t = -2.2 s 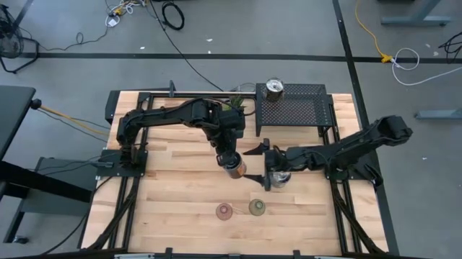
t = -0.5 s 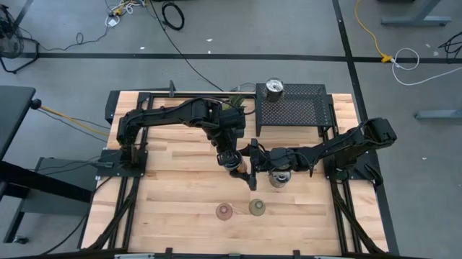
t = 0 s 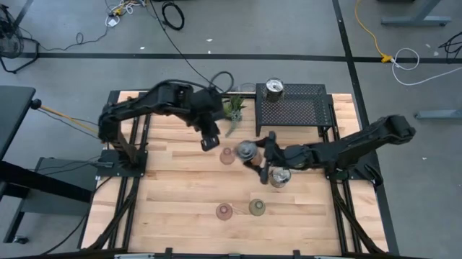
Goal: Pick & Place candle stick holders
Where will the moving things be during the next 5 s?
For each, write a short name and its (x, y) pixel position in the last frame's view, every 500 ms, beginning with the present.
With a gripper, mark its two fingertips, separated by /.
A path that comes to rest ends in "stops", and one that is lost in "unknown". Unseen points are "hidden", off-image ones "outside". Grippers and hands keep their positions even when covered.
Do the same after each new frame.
dark candle jar with orange label: (248, 153) (300, 125) (327, 105) (327, 106) (325, 105) (312, 99) (299, 93) stops
robot's left gripper: (219, 132)/(219, 134) (204, 116)/(205, 117) (205, 106)/(205, 106) (214, 107)/(214, 108) (223, 111)/(223, 112) (225, 116)/(225, 117) stops
robot's right gripper: (244, 161)/(249, 144) (293, 129)/(302, 116) (318, 107)/(331, 98) (316, 112)/(329, 104) (314, 109)/(326, 104) (298, 101)/(310, 95) (291, 95)/(300, 88) (289, 90)/(298, 84) (288, 90)/(298, 83) stops

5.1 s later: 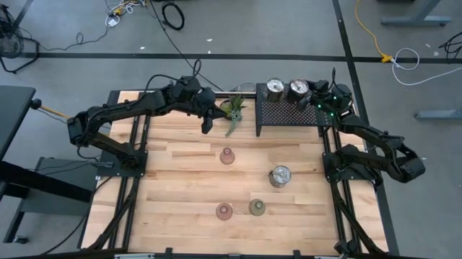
robot's right gripper: (291, 89)/(302, 81) (292, 85)/(303, 77) (298, 89)/(304, 78) (312, 131)/(312, 116) (295, 144)/(293, 132) (289, 161)/(288, 150) (285, 176)/(286, 165) (287, 181)/(287, 169) (290, 186)/(289, 173) (286, 186)/(286, 174) (280, 184)/(283, 171)

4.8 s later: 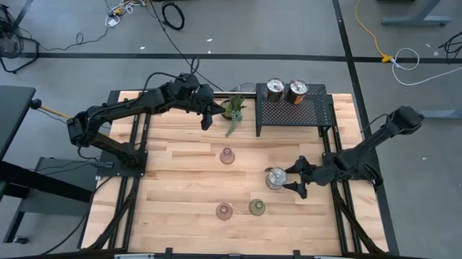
clear glass candle jar: (276, 178) (271, 178) (269, 178) (266, 178) (266, 178) (266, 178) (265, 179) (262, 178) (266, 171) (273, 162) (279, 153)
robot's right gripper: (282, 185)/(283, 172) (276, 186)/(278, 173) (273, 186)/(274, 172) (270, 187)/(271, 172) (269, 188)/(271, 172) (269, 188)/(270, 172) (265, 187)/(267, 170) (262, 185)/(264, 169) (254, 187)/(256, 174) (256, 183)/(259, 169) (278, 158)/(283, 145)

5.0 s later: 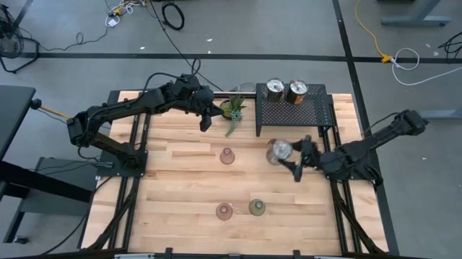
clear glass candle jar: (279, 153) (305, 127) (322, 112) (326, 105) (321, 100) (320, 96) (320, 93) stops
robot's right gripper: (278, 158)/(283, 145) (301, 131)/(310, 121) (314, 114)/(327, 108) (318, 106)/(332, 103) (314, 101)/(328, 98) (312, 95)/(325, 92) (312, 93)/(326, 91) stops

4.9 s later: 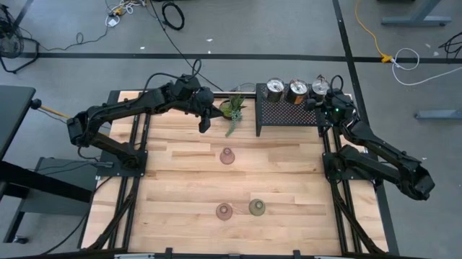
pink glass candlestick holder: (227, 156) (227, 156) (227, 156) (227, 156) (227, 156) (227, 156) (227, 157) (230, 158) (239, 155) (245, 150) (245, 149)
robot's left gripper: (223, 114)/(223, 115) (223, 114)/(223, 115) (223, 114)/(223, 115) (221, 125)/(221, 126) (225, 145)/(226, 155) (228, 147)/(230, 160) (230, 149)/(232, 157) (232, 150)/(234, 157) (242, 147)/(243, 155) (249, 142)/(249, 151) (249, 142)/(248, 151)
robot's right gripper: (310, 91)/(326, 89) (310, 90)/(326, 89) (313, 88)/(331, 85) (294, 134)/(292, 118) (294, 139)/(291, 122) (294, 140)/(291, 123) (293, 141)/(290, 125) (289, 139)/(288, 125) (271, 142)/(270, 130) (253, 157)/(250, 139) (237, 158)/(236, 141)

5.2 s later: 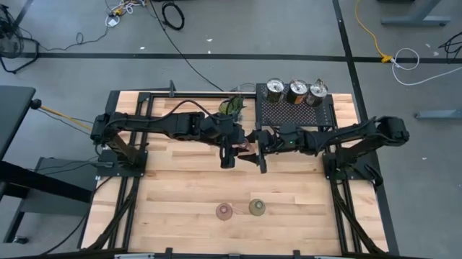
pink glass candlestick holder: (245, 149) (250, 143) (279, 132) (311, 120) (323, 115) (320, 114) (319, 110) (317, 106) stops
robot's left gripper: (249, 142)/(249, 151) (247, 131)/(248, 145) (236, 127)/(238, 139) (239, 126)/(241, 137) (240, 126)/(242, 137) (240, 126)/(242, 137) (241, 128)/(242, 139) (241, 128)/(242, 139) (241, 128)/(242, 139) (241, 128)/(242, 139) (242, 136)/(243, 147)
robot's right gripper: (237, 155)/(237, 143) (241, 151)/(241, 140) (275, 128)/(276, 123) (306, 113)/(310, 110) (317, 108)/(322, 107) (315, 106)/(319, 105) (317, 101)/(322, 100) (312, 99)/(316, 98) (308, 100)/(315, 98) (310, 100)/(320, 97) (316, 99)/(324, 95)

